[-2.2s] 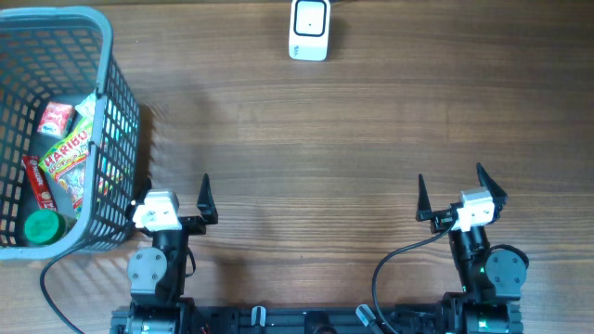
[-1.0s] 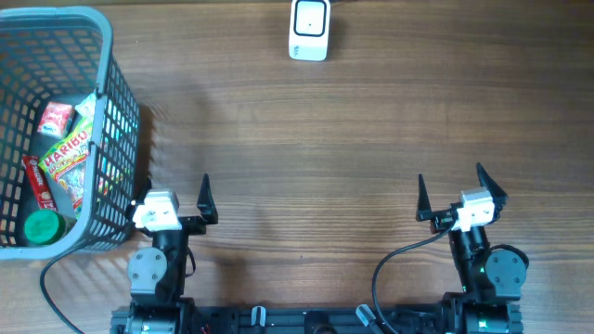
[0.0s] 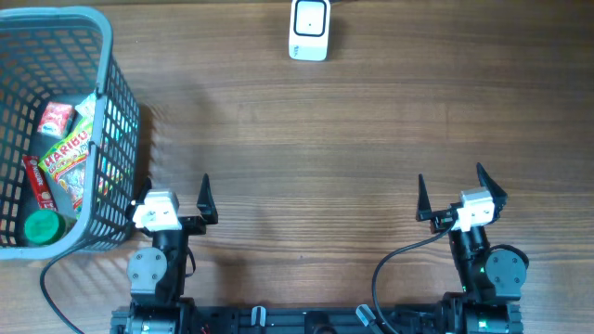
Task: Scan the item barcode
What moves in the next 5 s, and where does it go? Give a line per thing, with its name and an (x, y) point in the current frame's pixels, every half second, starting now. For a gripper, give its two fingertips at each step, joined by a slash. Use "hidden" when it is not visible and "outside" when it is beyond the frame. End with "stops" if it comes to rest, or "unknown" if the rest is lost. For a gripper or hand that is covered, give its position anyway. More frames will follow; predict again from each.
green-lidded jar: (48, 226) (48, 226) (48, 226) (48, 226) (48, 226) (48, 226) (48, 226) (48, 226) (50, 227) (54, 230) (59, 234)
red Nescafe stick sachet: (40, 186) (40, 186) (40, 186) (40, 186) (40, 186) (40, 186) (40, 186) (40, 186) (40, 186) (40, 192) (39, 201)
small pink tissue pack: (56, 120) (56, 120) (56, 120) (56, 120) (56, 120) hidden hidden (56, 120) (56, 120) (53, 124) (49, 130)
robot's left gripper: (152, 179)/(202, 176) (155, 178)/(205, 177) (167, 176)/(216, 180) (175, 153)/(224, 163) (209, 159)/(249, 166) (132, 95)/(189, 87) outside/(31, 103) (5, 199)/(60, 169) (2, 217)/(49, 184) (36, 236)/(72, 199) (46, 249)/(80, 210)

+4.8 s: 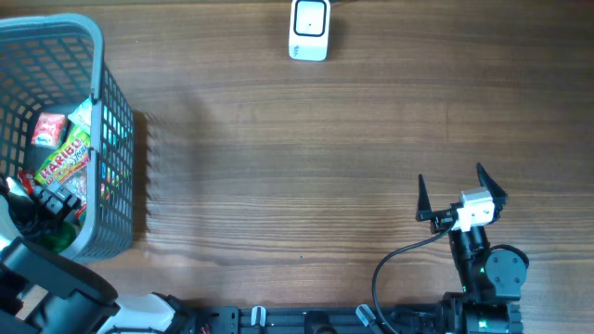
green-lidded jar: (58, 235) (61, 232) (41, 180) (22, 98) (95, 79) (228, 116) (313, 154) (309, 160) stops
robot's left gripper: (44, 247)/(79, 209) (61, 250)/(82, 227) (32, 200)/(47, 177) (6, 112)/(26, 90) (118, 58)/(146, 46) (257, 106)/(284, 103) (302, 150)/(325, 143) (293, 165)/(329, 151) (284, 142)/(327, 127) (58, 101)/(108, 48) (36, 128)/(76, 77)

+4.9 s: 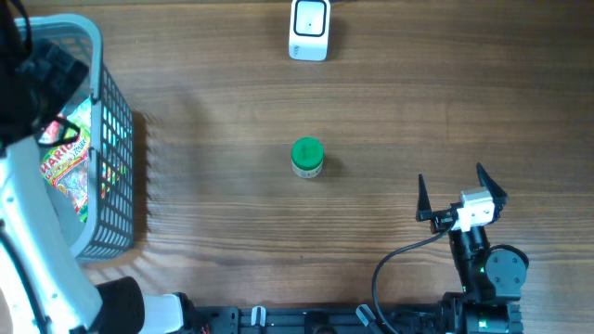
Haribo candy bag: (78, 171) (77, 170) (76, 169) (76, 169) (76, 169) (76, 169) (76, 170) (76, 174) (76, 174) (73, 174) (0, 85)
robot's left gripper: (24, 127)/(65, 72) (80, 143)/(115, 103) (71, 132)/(108, 89) outside/(1, 94) (39, 170)/(63, 125) (55, 180)/(78, 138) (66, 173)/(93, 134) (74, 203)/(97, 164) (55, 189)/(87, 154) (74, 186)/(79, 181) outside

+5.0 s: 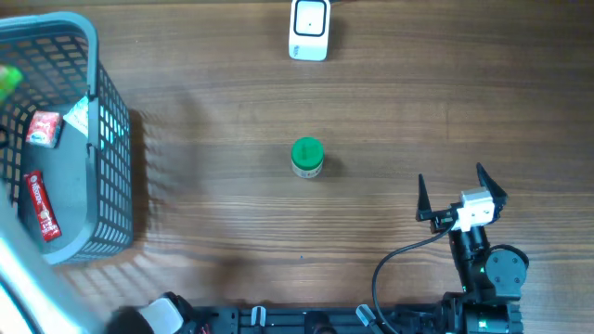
Haribo candy bag: (0, 85) (231, 100) (251, 146) (261, 169) stops
light teal packet: (92, 120) (92, 120) hidden (92, 120) (92, 120) (70, 106) (33, 83) (136, 87) (332, 109) (361, 143) (358, 150)
robot's left gripper: outside (230, 106)/(230, 106) (236, 152)/(278, 141) outside (48, 144)/(81, 107) (77, 147)/(108, 117) (79, 148)/(91, 139) (72, 30)/(86, 23) (347, 98)/(359, 99) (344, 147)/(385, 151) (221, 1)/outside

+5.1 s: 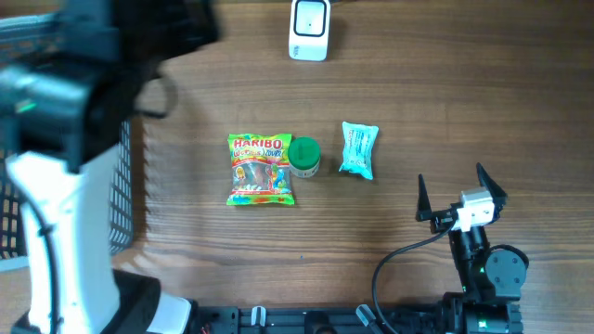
red Nescafe stick sachet: hidden (42, 206) hidden (43, 205) (63, 196) hidden (231, 110) (354, 195) (350, 207) (348, 212) (348, 212)
robot's left gripper: (130, 22)/(198, 2) outside (39, 201)/(80, 172) (21, 214)/(62, 185) (54, 196)/(55, 195) outside (243, 113)/(243, 113) (357, 193)/(357, 193) (337, 135)/(375, 162) (14, 100)/(67, 58) outside/(45, 97)

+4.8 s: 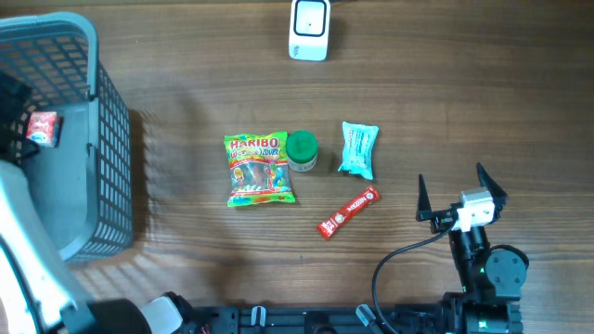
green-lidded jar: (302, 151) (302, 151) (302, 151) (302, 151) (302, 151) (302, 151) (312, 153) (328, 157) stops
Haribo candy bag: (259, 169) (259, 169) (259, 169) (259, 169) (259, 169) (259, 169) (267, 169) (280, 170) stops
small pink tissue pack: (43, 129) (41, 125) (40, 121) (39, 117) (30, 54) hidden hidden hidden (213, 160) stops
robot's left gripper: outside/(3, 84) (24, 129)/(73, 118) (33, 141)/(70, 131) (49, 132)/(50, 132) (49, 78)/(50, 78) (218, 137)/(219, 137) (224, 178)/(225, 178) (222, 173)/(263, 156) (173, 87)/(233, 79) outside outside
robot's right gripper: (422, 175)/(475, 165) (422, 175)/(475, 165) (422, 175)/(475, 165) (422, 175)/(475, 165) (422, 175)/(475, 165) (422, 175)/(475, 165) (422, 175)/(475, 165) (422, 175)/(475, 165) (422, 175)/(475, 165) (422, 175)/(475, 165) (418, 193)/(465, 161)

